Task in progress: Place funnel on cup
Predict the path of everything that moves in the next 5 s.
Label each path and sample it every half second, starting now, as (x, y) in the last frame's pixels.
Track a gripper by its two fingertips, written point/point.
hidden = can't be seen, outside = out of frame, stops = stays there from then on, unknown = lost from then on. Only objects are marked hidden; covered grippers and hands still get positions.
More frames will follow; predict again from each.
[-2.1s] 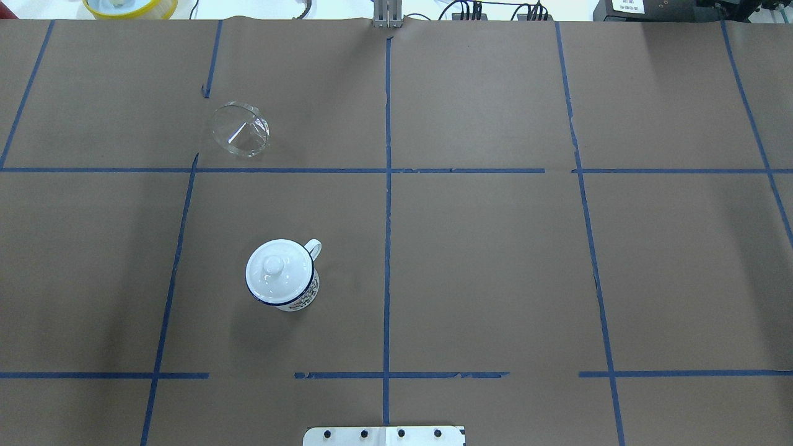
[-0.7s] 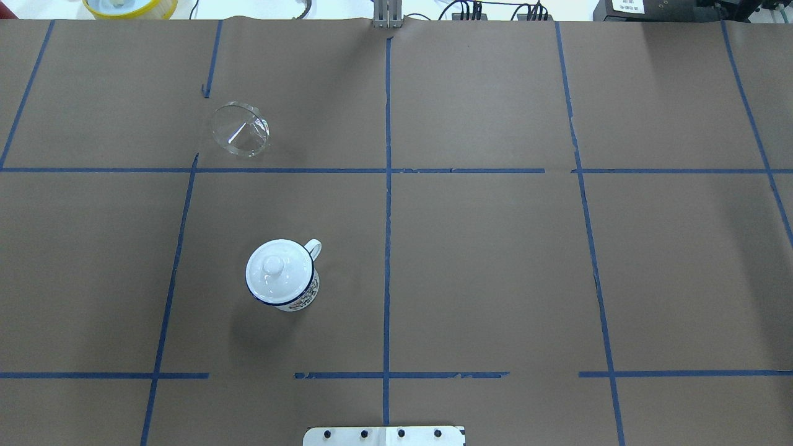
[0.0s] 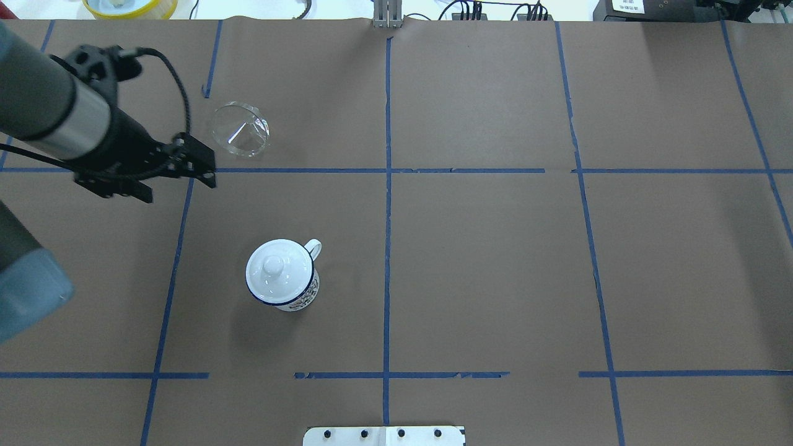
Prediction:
robot's left gripper: (144, 190)/(202, 178) (217, 224)/(274, 213) (235, 233)/(290, 224) (243, 250)/(298, 243) (248, 259)/(300, 254) (256, 260)/(292, 257) (257, 260)/(291, 257) (258, 260)/(290, 257) (259, 260)/(289, 258) (261, 260)/(287, 257) (260, 253)/(277, 252)

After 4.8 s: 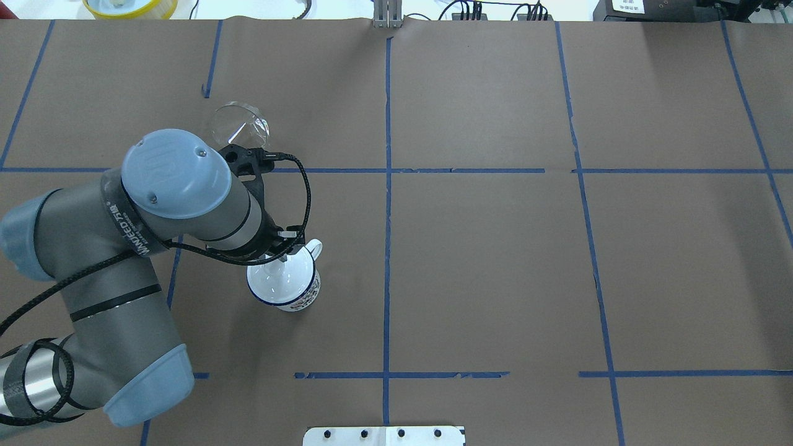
robot's left gripper: (264, 258)/(282, 256) (244, 235)/(246, 234) (231, 222)/(232, 222) (230, 222)/(231, 222) (230, 222)/(231, 222) (231, 222)/(231, 222) (216, 223)/(249, 220) (215, 223)/(272, 217) (227, 233)/(281, 227) (229, 236)/(284, 231) (243, 267)/(297, 263)

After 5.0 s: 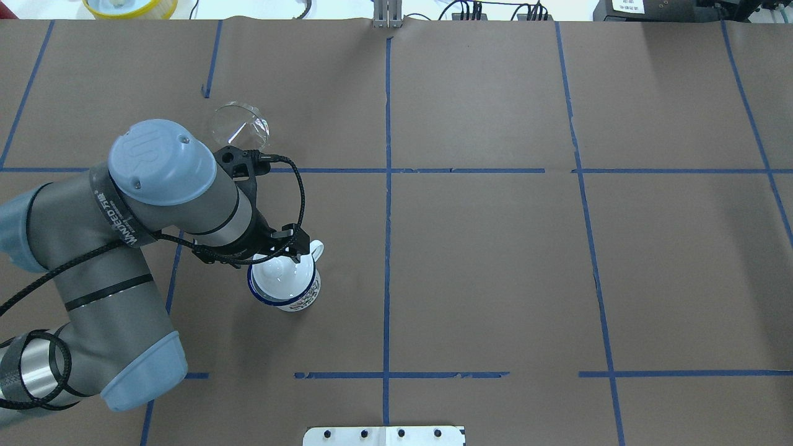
white lid with knob: (283, 266) (283, 266) (283, 266) (283, 266) (283, 266) (284, 266) (283, 266) (281, 265) (238, 225) (213, 220) (204, 220)
robot's left gripper: (243, 266)/(297, 263) (235, 282)/(288, 275) (232, 289)/(281, 271) (245, 287)/(292, 267) (254, 284)/(291, 268) (262, 282)/(286, 272) (265, 281)/(283, 273) (260, 267)/(278, 258) (220, 236)/(239, 229) (192, 229)/(212, 227) (185, 228)/(204, 228)

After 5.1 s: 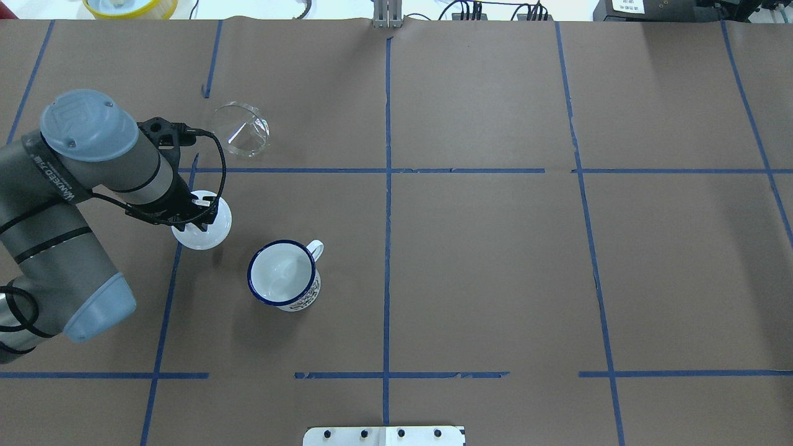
clear glass funnel: (240, 129) (240, 129) (240, 129) (240, 129) (241, 129) (242, 130) (238, 125) (225, 109) (205, 117) (209, 170) (250, 256)
robot's left gripper: (185, 227)/(204, 227) (185, 225)/(210, 226) (178, 211)/(228, 212) (194, 164)/(240, 144) (219, 128)/(247, 93) (228, 120)/(251, 85) (240, 107)/(247, 95) (242, 79)/(243, 76) (213, 75)/(216, 72) (253, 169)/(256, 166) (284, 244)/(288, 243)

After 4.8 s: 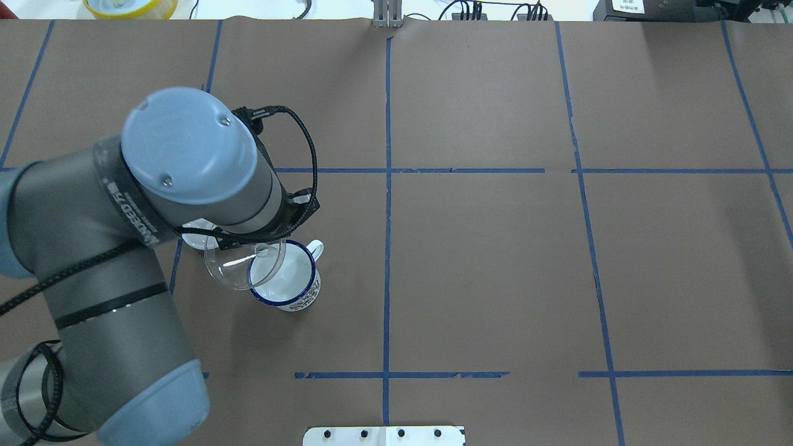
clear glass funnel: (245, 251) (260, 264) (273, 270) (280, 270) stops
robot's left gripper: (278, 230)/(282, 228) (293, 257)/(297, 255) (299, 258)/(303, 257) (283, 255)/(325, 244) (289, 244)/(343, 228) (209, 154)/(269, 142) outside/(47, 93) outside outside outside outside

